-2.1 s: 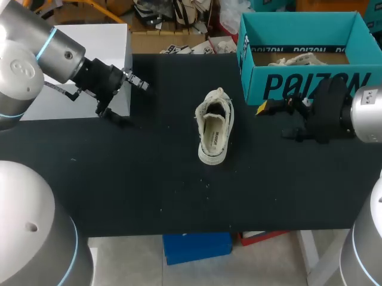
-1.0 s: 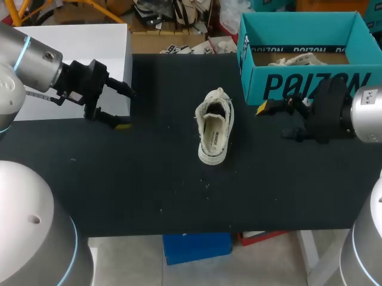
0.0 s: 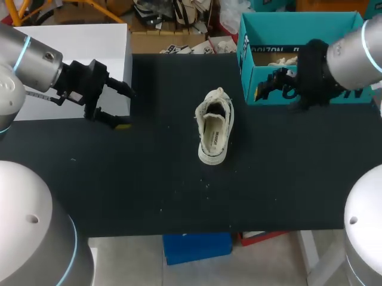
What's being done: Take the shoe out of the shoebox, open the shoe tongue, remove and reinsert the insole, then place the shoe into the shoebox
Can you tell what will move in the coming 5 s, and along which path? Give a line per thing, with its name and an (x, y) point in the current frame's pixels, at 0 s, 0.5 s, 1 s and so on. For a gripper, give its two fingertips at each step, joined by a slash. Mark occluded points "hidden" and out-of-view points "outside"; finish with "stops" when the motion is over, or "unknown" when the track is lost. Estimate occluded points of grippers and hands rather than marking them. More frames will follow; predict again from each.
black and white canvas sneaker: (215, 126) (215, 126) (215, 126) (215, 126) (215, 126) (215, 126) (215, 126) (215, 126) (217, 126) (224, 118) (239, 95)
robot's right gripper: (256, 98)/(284, 108) (245, 92)/(277, 97) (232, 91)/(264, 87) (222, 99)/(253, 94) (220, 106)/(249, 102) (221, 110)/(248, 107) (225, 116)/(249, 113) (224, 122)/(245, 119) (227, 126)/(235, 125) (231, 117)/(232, 117) (244, 91)/(245, 91)

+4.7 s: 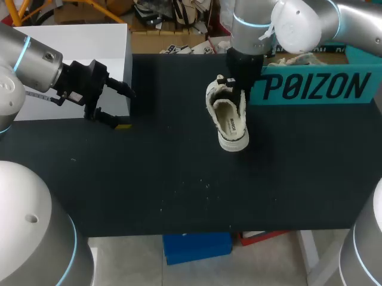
black and white canvas sneaker: (227, 113) (247, 83) (273, 51) (280, 47) (289, 38) (304, 24) (307, 20) (303, 23) (301, 29) (300, 35) (299, 40)
robot's right gripper: (237, 109)/(237, 109) (255, 77)/(255, 77) (279, 43)/(279, 43) (280, 41)/(280, 41) (288, 27)/(287, 27) (303, 9)/(303, 9) (305, 9)/(305, 9) (302, 14)/(301, 13) (299, 21)/(299, 21) (299, 27)/(299, 26) (298, 32)/(298, 31)

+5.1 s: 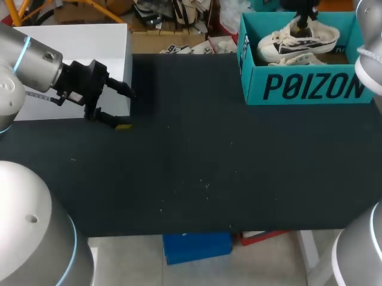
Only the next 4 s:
black and white canvas sneaker: (298, 41) (297, 45) (294, 48) (293, 50) stops
robot's right gripper: (298, 33)/(297, 32) (296, 36)/(295, 36) (292, 39)/(292, 39) (296, 42)/(290, 33) (309, 38)/(297, 25) (314, 29)/(306, 19) (315, 18)/(308, 9) (312, 35)/(307, 27) (312, 40)/(306, 27)

